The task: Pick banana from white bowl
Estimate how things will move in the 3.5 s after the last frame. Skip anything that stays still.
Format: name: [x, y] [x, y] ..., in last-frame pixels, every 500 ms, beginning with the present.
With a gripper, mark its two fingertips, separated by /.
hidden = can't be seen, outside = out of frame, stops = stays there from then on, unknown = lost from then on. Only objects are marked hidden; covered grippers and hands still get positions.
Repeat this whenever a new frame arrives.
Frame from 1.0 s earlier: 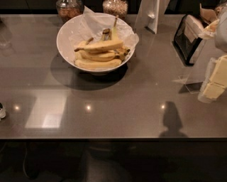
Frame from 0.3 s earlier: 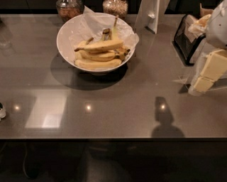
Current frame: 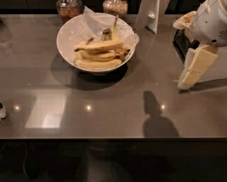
robot gripper with cream fingers: [174, 25]/[182, 87] [151, 20]/[166, 76] [131, 16]/[150, 66] [121, 18]/[140, 63] [111, 20]/[129, 61] [110, 28]/[125, 58] [109, 36]/[120, 55] [109, 42]/[117, 53]

